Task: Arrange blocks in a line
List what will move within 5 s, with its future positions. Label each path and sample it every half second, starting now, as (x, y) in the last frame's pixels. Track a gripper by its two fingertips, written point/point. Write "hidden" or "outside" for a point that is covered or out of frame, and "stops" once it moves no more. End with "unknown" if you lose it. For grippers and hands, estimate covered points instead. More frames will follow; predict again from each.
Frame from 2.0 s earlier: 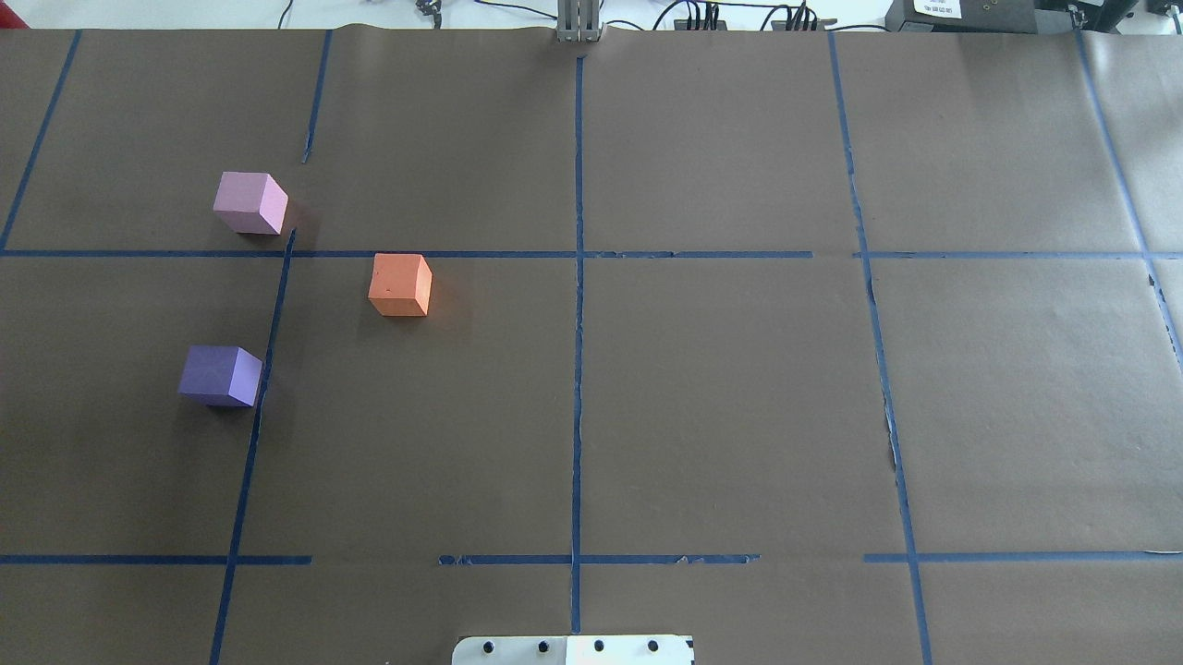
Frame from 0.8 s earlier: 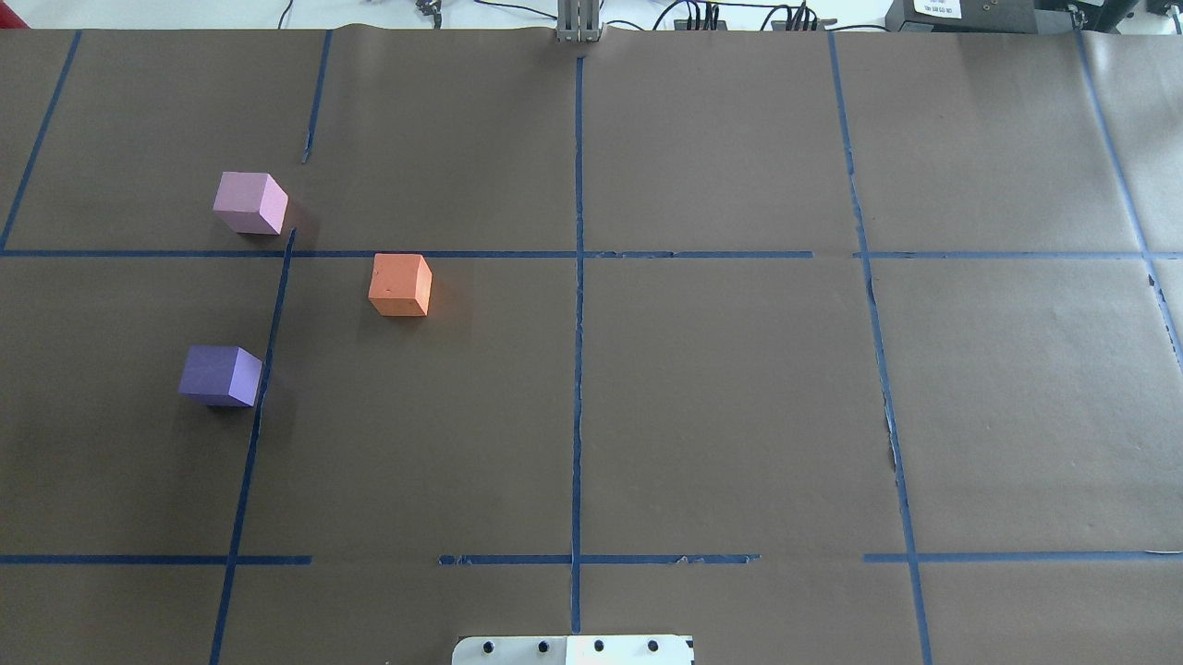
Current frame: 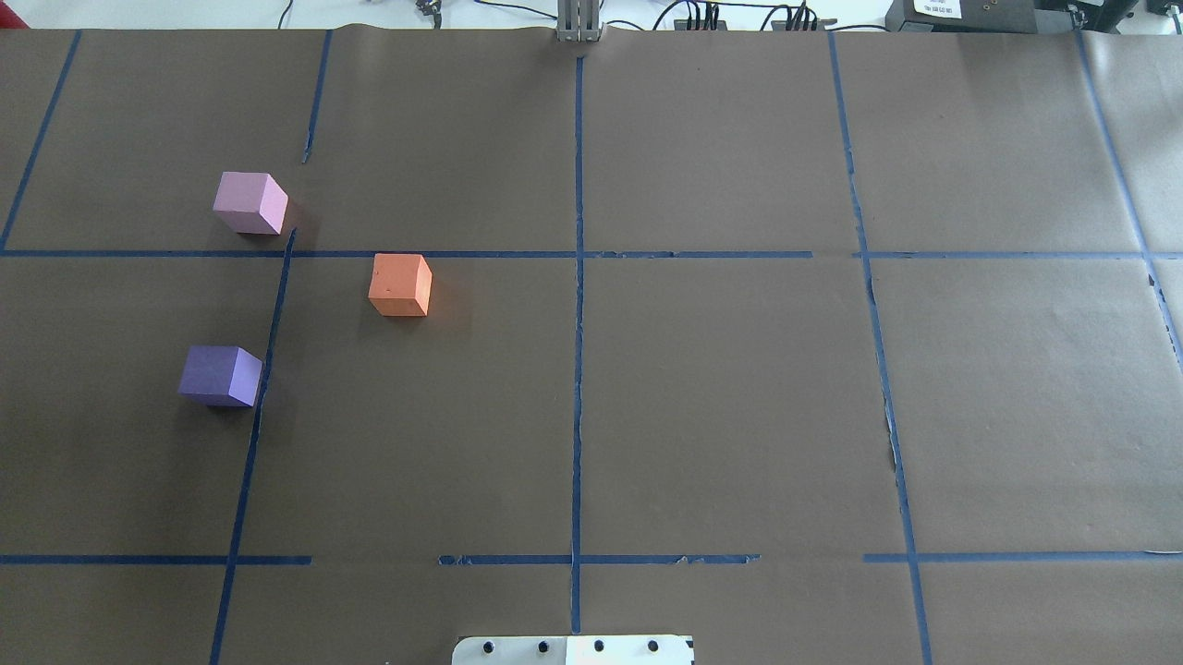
orange block: (399, 284) (399, 284) (399, 284) (399, 284) (399, 284) (399, 284) (399, 284) (399, 284) (396, 279) (390, 270) (357, 251)
robot's left gripper: outside outside (83, 193)/(149, 205) (327, 250)/(391, 266) (358, 266)/(424, 278) (363, 277)/(429, 285) (364, 281)/(430, 288) (366, 282)/(431, 290) (372, 283)/(430, 290) (386, 281)/(425, 285) (342, 246)/(380, 250)

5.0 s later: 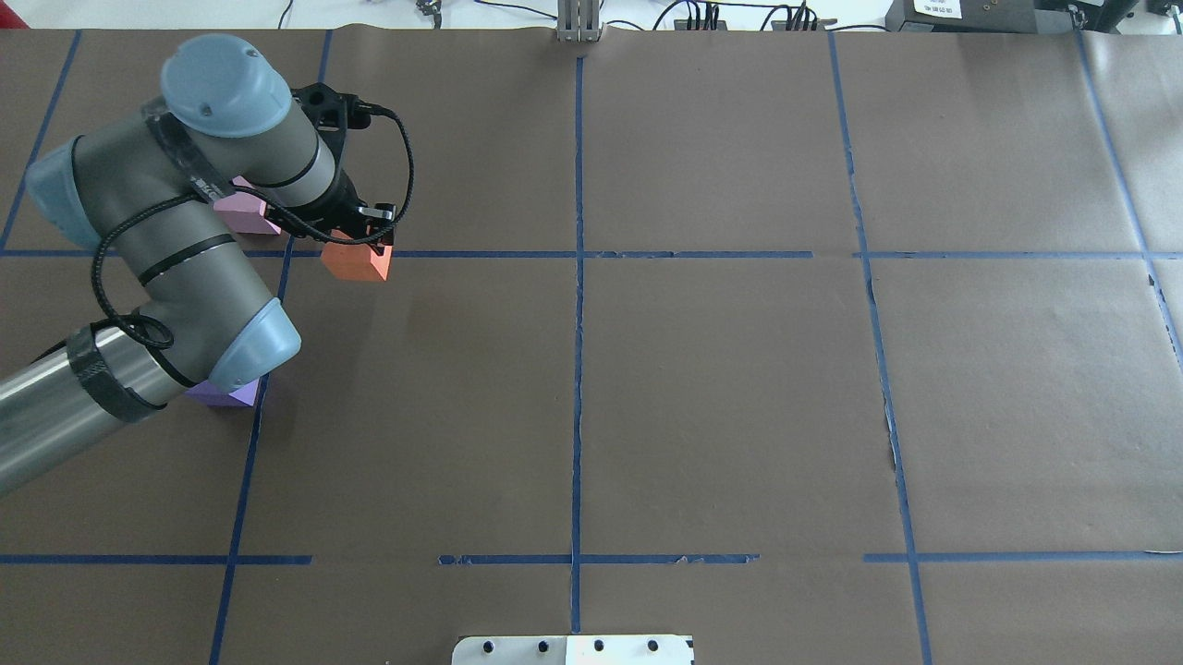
orange block: (357, 251) (270, 241) (211, 252) (222, 265) (232, 274) (237, 279) stops
robot's left gripper: (342, 246)/(380, 250) (213, 223)/(253, 228) (195, 248)/(234, 251) (207, 262)/(245, 264) (222, 274)/(258, 276) (226, 278)/(262, 279) (224, 280)/(260, 281) (223, 281)/(259, 281) (216, 281)/(261, 281) (205, 273)/(269, 274) (182, 251)/(249, 252)

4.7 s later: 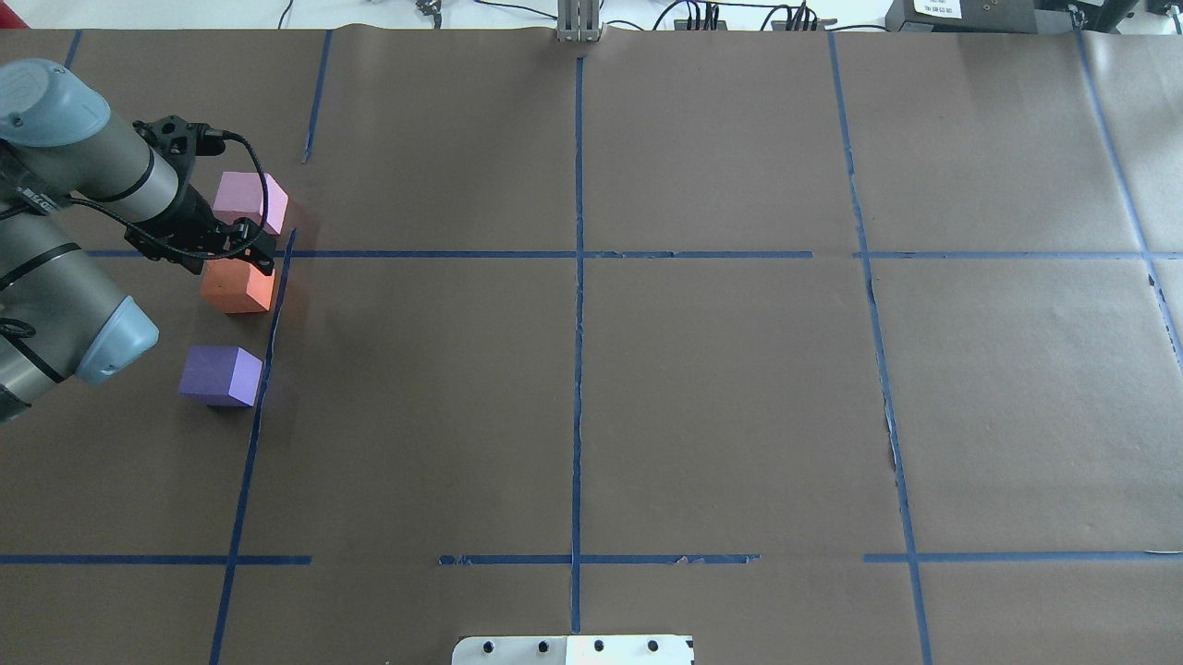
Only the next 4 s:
robot's left gripper: (202, 267)/(267, 269) (162, 242)/(232, 242) (57, 199)/(130, 205) outside outside outside outside outside outside

